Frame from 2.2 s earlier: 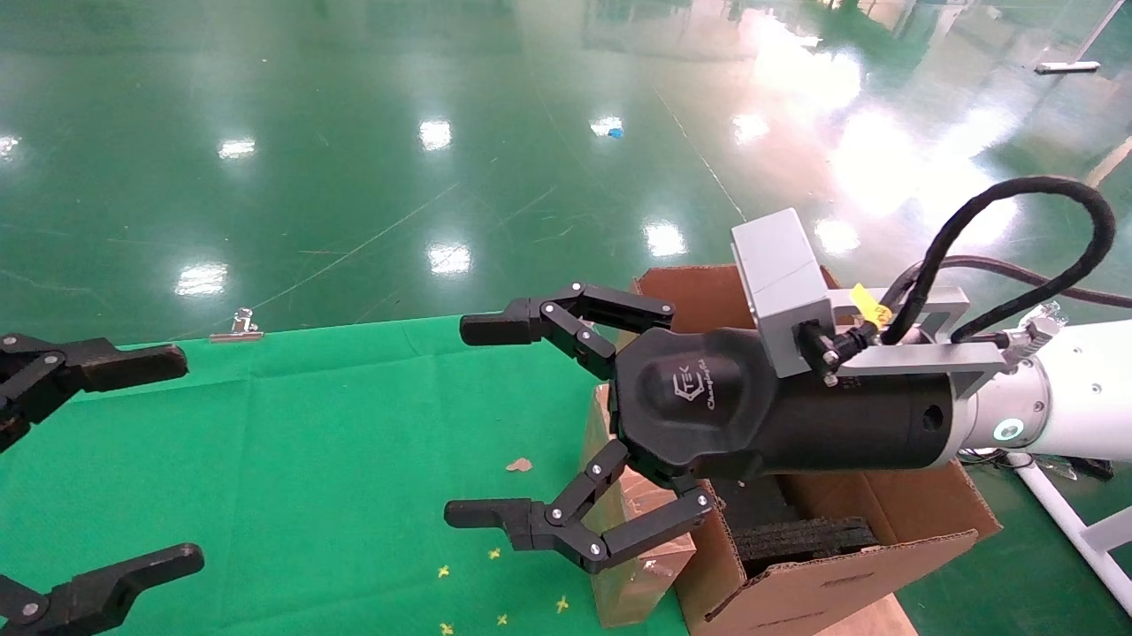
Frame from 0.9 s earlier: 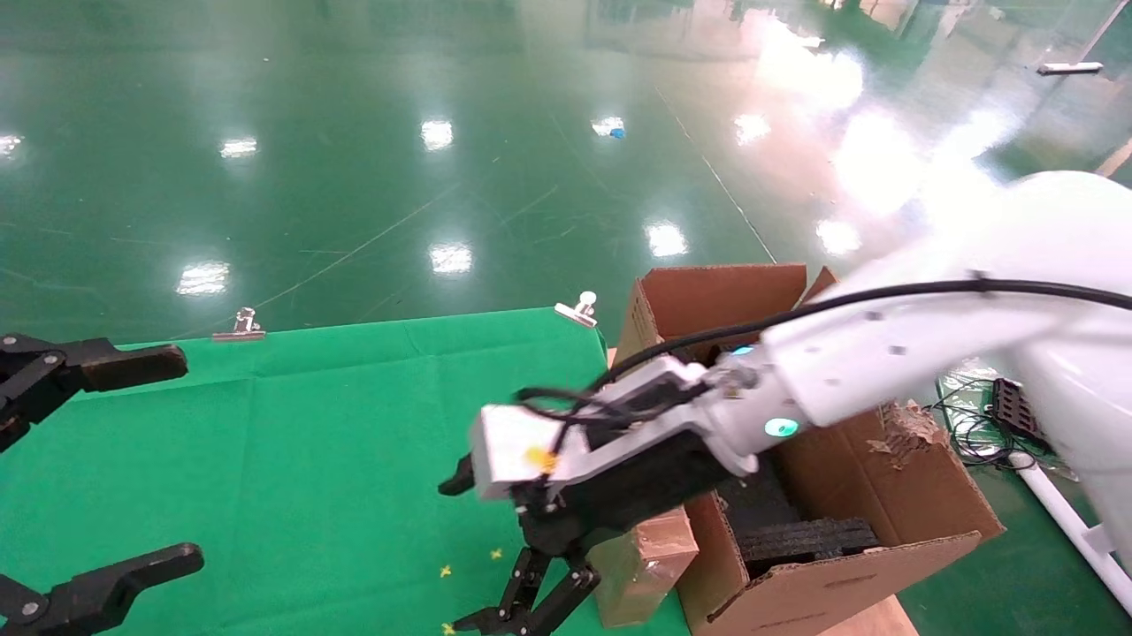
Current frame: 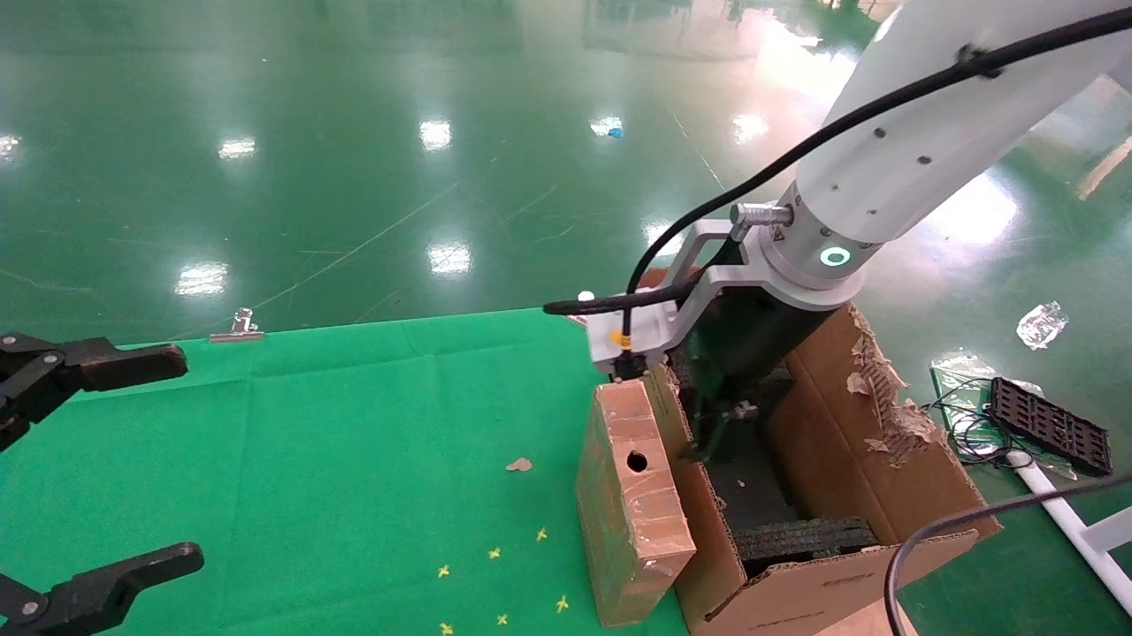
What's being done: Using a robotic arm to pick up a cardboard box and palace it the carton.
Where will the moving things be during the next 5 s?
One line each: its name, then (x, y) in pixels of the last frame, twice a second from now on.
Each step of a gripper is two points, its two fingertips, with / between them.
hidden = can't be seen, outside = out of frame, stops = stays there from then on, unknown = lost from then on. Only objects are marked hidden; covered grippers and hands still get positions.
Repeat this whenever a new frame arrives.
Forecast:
small taped cardboard box: (631, 504) (631, 504) (631, 504) (632, 504) (634, 504) (636, 504) (617, 457) (654, 327) (802, 241) (856, 386) (849, 414)
robot's left gripper: outside/(40, 447) outside/(40, 447) outside/(40, 447) outside/(40, 447) outside/(40, 447) outside/(46, 450) (77, 604)/(69, 466) (96, 552)/(93, 499) (98, 531)/(98, 517) (98, 545)/(95, 505) (84, 589)/(78, 475)
robot's right gripper: (657, 476)/(637, 394) (674, 493)/(654, 412) (658, 489)/(663, 410) (615, 497)/(666, 450) (601, 511)/(655, 469) (610, 525)/(658, 485) (617, 507)/(645, 481) (635, 295)/(647, 285) (793, 269)/(805, 265) (852, 376)/(866, 373) (854, 416)/(866, 413)

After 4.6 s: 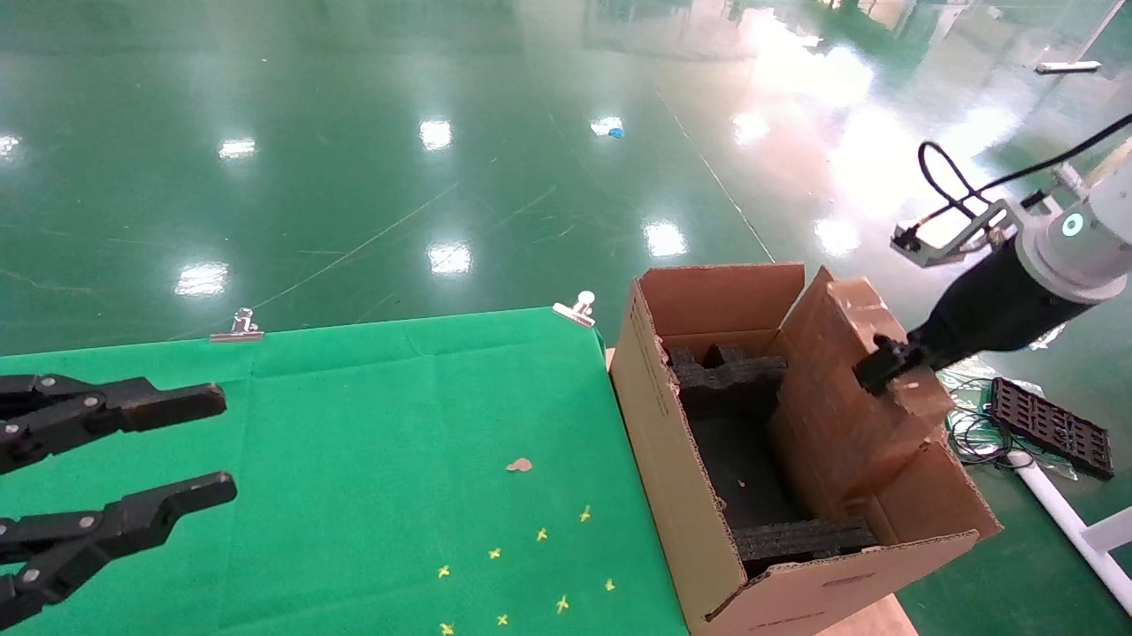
small taped cardboard box: (858, 394) (847, 419) (837, 430) (826, 442) (808, 461) (794, 477) stops
robot's left gripper: (97, 551)/(93, 500) (79, 600)/(72, 468) outside/(47, 451) outside/(40, 447) stops
robot's right gripper: (856, 386)/(870, 383) (849, 423)/(862, 420) (834, 450)/(845, 447) (838, 456)/(849, 453) (838, 458)/(858, 452) (814, 416)/(854, 404) (797, 264)/(851, 247) (741, 246)/(791, 225) (602, 320)/(639, 289) (509, 377)/(536, 325) (467, 434)/(485, 343)

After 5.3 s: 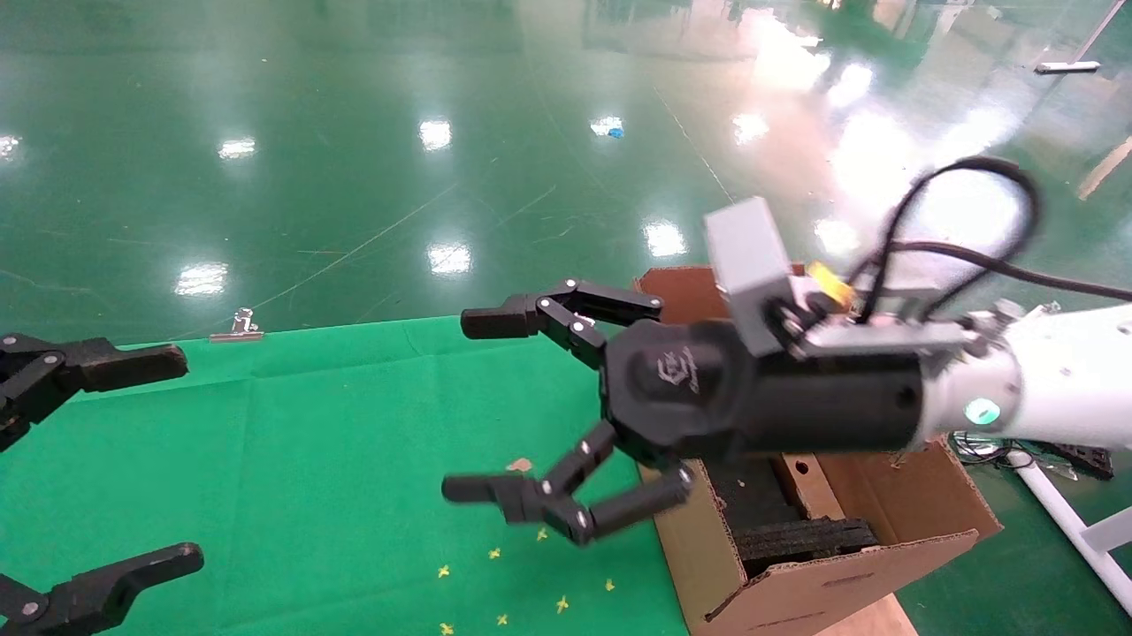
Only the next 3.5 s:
robot's right gripper: (467, 487)/(476, 361) (474, 532)/(477, 379) (473, 521)/(477, 374) stops

